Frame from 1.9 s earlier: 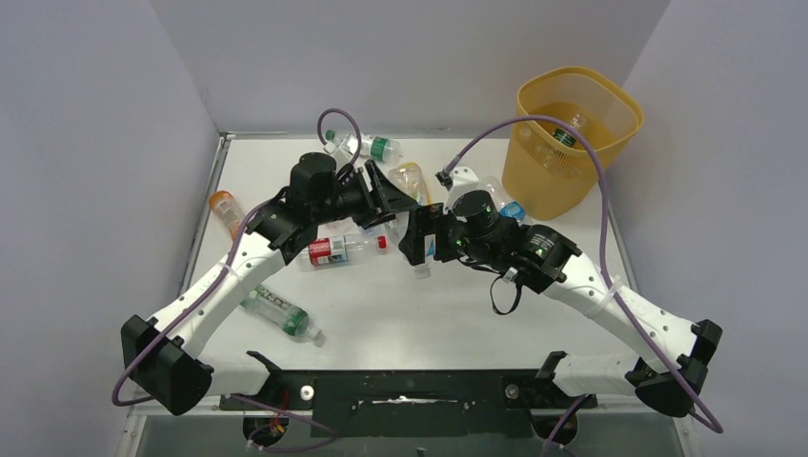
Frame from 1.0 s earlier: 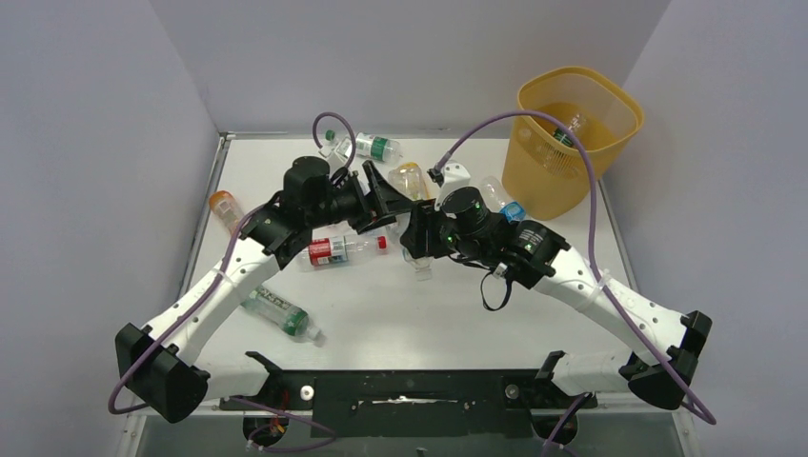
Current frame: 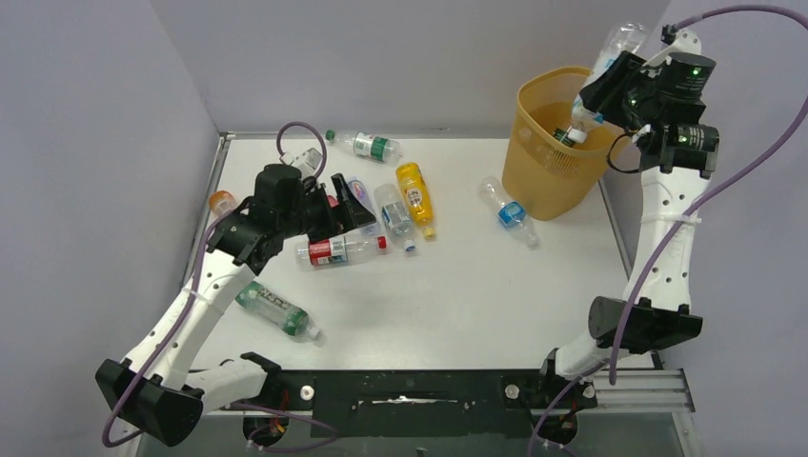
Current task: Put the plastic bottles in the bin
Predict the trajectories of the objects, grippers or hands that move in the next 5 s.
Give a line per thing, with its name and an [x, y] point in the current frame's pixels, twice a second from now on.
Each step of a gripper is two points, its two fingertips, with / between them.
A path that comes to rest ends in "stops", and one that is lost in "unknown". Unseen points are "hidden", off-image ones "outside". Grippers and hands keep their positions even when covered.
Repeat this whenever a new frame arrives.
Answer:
clear bottle with light blue label: [606, 78] [584, 101] [561, 123] [550, 134] stops
clear bottle with blue-green label: [395, 216] [395, 216] [395, 216] [395, 216] [395, 216] [395, 216] [395, 216] [395, 216] [395, 208] [395, 187] [440, 131]
robot's left gripper: [347, 228]/[373, 219] [340, 235]/[367, 226] [328, 245]/[358, 239] [327, 249]/[358, 245] [333, 247]/[363, 241] [328, 242]/[359, 234] [327, 249]/[357, 241] stops
robot's right gripper: [585, 92]/[602, 100] [583, 82]/[615, 101] [557, 102]/[591, 115] [503, 166]/[537, 171] [442, 224]/[465, 221] [409, 233]/[432, 228] [399, 239]/[417, 234] [401, 243]/[416, 239] [404, 248]/[413, 246] [408, 241]/[417, 238] [452, 146]/[464, 145]

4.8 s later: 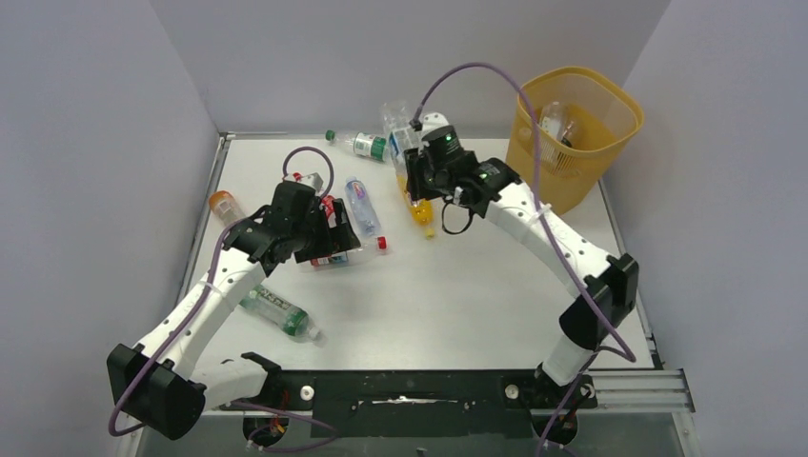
clear bottle with blue-green label: [403, 145] [512, 102] [611, 66] hidden hidden hidden [567, 148] stops
robot's left gripper: [327, 252]/[357, 244] [328, 251]/[358, 243] [328, 251]/[358, 244] [327, 252]/[359, 244] [320, 242]/[353, 235] [331, 239]/[363, 231] [407, 200]/[434, 187] [408, 187]/[436, 173] [398, 185]/[426, 173] [396, 192]/[423, 181] [395, 196]/[422, 186]
robot's right gripper: [413, 186]/[424, 184] [535, 111]/[546, 112] [587, 114]/[600, 118] [575, 113]/[608, 125] [519, 136]/[554, 141] [487, 189]/[521, 191] [472, 203]/[508, 203] [474, 214]/[510, 213] [470, 223]/[504, 222] [467, 227]/[501, 225] [466, 229]/[500, 227]

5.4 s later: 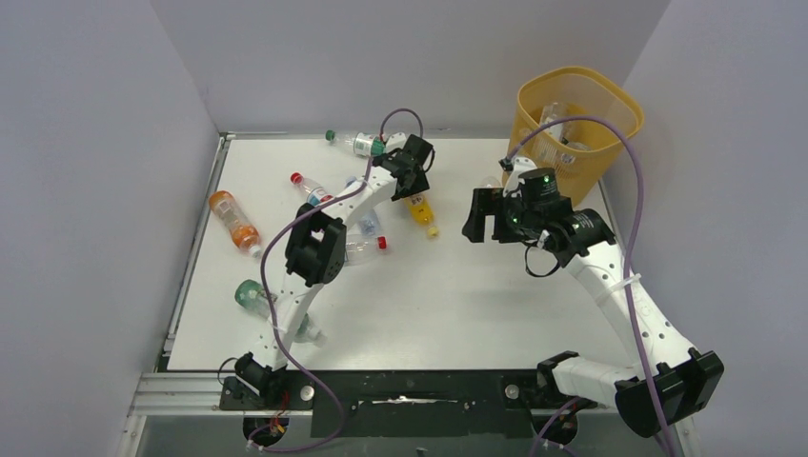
yellow bottle: [417, 198] [407, 208] [412, 210] [411, 208] [407, 203] [455, 160] [553, 86] [582, 117] [587, 136] stops
robot's left gripper: [403, 194]/[416, 190] [397, 202]/[411, 198] [409, 202]/[423, 197] [400, 201]/[414, 195] [388, 205]/[417, 192] [330, 168]/[360, 151] [309, 190]/[340, 173] [304, 206]/[334, 190] [296, 219]/[330, 207] [289, 241]/[320, 227] [281, 241]/[310, 226]
robot's right gripper: [465, 231]/[498, 229] [456, 233]/[489, 231] [414, 256]/[446, 248] [403, 268]/[422, 264] [409, 263]/[419, 261] [432, 224]/[443, 223] [532, 133]/[542, 136] [558, 127]/[578, 139] [552, 123]/[579, 139] [484, 164]/[515, 170] [460, 201]/[492, 203]

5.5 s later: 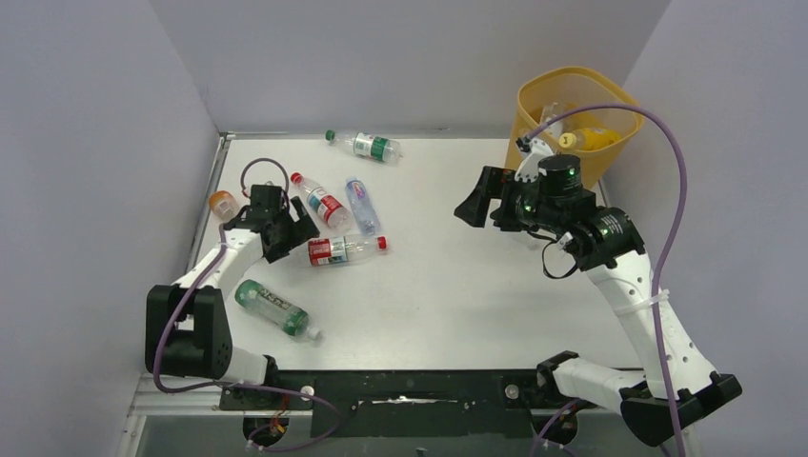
clear bottle with red label and cap: [340, 250] [346, 249] [360, 246] [378, 241] [394, 236] [396, 236] [396, 236] [399, 227] [408, 227] [421, 243] [430, 249]
robot's left gripper: [289, 252]/[316, 235] [296, 250]/[324, 235] [315, 254]/[343, 241] [364, 264]/[395, 258] [376, 235]/[408, 233] [369, 250]/[400, 253] [375, 254]/[397, 256] [372, 258]/[392, 260] [384, 257]/[403, 260] [396, 272]/[415, 276] [405, 278]/[424, 282]
robot's right gripper: [456, 211]/[489, 213] [456, 212]/[489, 213] [455, 217]/[488, 218] [454, 220]/[487, 222] [456, 220]/[489, 222] [457, 222]/[490, 223] [457, 224]/[490, 226] [455, 223]/[489, 225] [437, 209]/[465, 212] stops

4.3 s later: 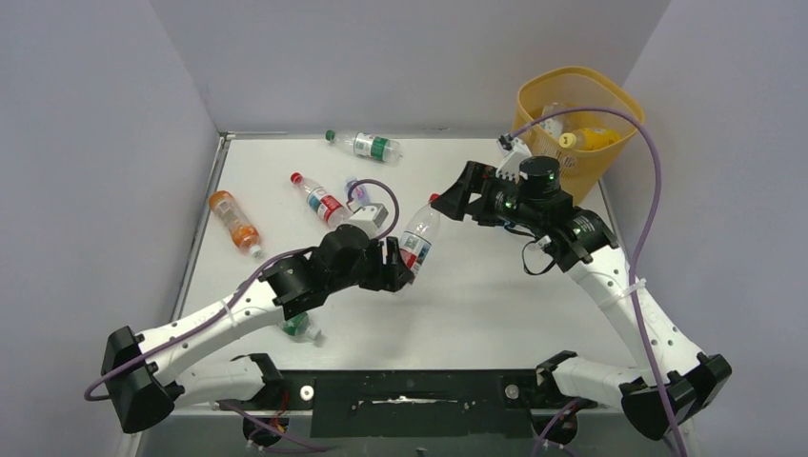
clear bottle with red label and cap: [417, 241] [426, 247] [434, 250] [440, 244] [492, 182] [554, 122] [585, 98] [594, 98] [578, 113] [567, 129] [567, 129]
robot's left gripper: [391, 271]/[410, 275] [402, 275]/[420, 278] [411, 279]/[429, 283] [411, 276]/[435, 282] [382, 257]/[412, 263] [366, 270]/[398, 274] [364, 277]/[395, 282] [366, 278]/[398, 282] [367, 279]/[399, 282] [353, 254]/[388, 252] [310, 232]/[341, 219]
robot's right gripper: [433, 204]/[461, 208] [435, 206]/[464, 211] [441, 206]/[454, 208] [443, 198]/[452, 200] [504, 134]/[513, 138] [602, 64]/[610, 70] [657, 45]/[663, 52] [653, 45]/[659, 54] [609, 36]/[627, 53] [566, 45]/[592, 60] [466, 130]/[495, 132]

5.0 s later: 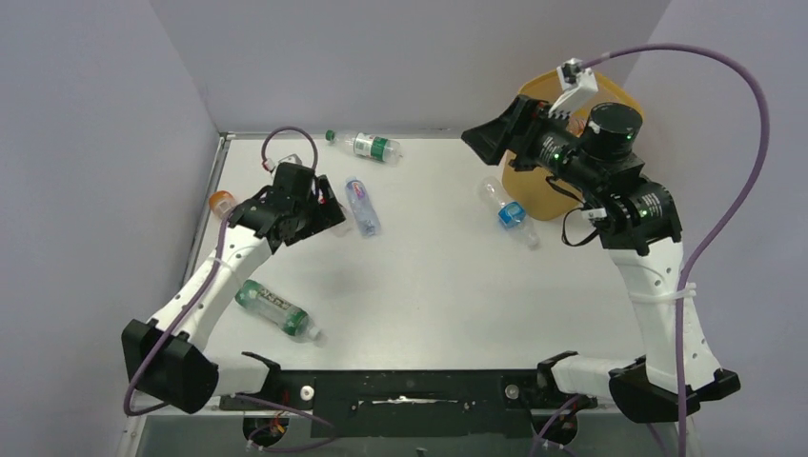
clear bottle with red label and cap: [322, 202] [322, 202] [322, 202] [323, 206] [331, 213] [372, 209] [395, 236] [404, 240] [447, 194] [492, 146] [521, 115]
robot's left gripper: [308, 231]/[339, 218] [301, 217]/[328, 199] [316, 212]/[338, 192] [316, 219]/[336, 204] [322, 221]/[337, 214] [365, 231]/[380, 229] [387, 257]/[397, 257] [396, 258]/[405, 260] [398, 259]/[409, 261] [376, 242]/[399, 246] [360, 244]/[386, 248]
robot's right gripper: [463, 135]/[492, 135] [442, 177]/[473, 176] [437, 200]/[469, 199] [434, 207]/[464, 205] [429, 207]/[460, 206] [425, 192]/[454, 192] [407, 173]/[435, 175] [405, 176]/[424, 178] [405, 174]/[414, 175] [465, 110]/[475, 113] [595, 36]/[604, 43]

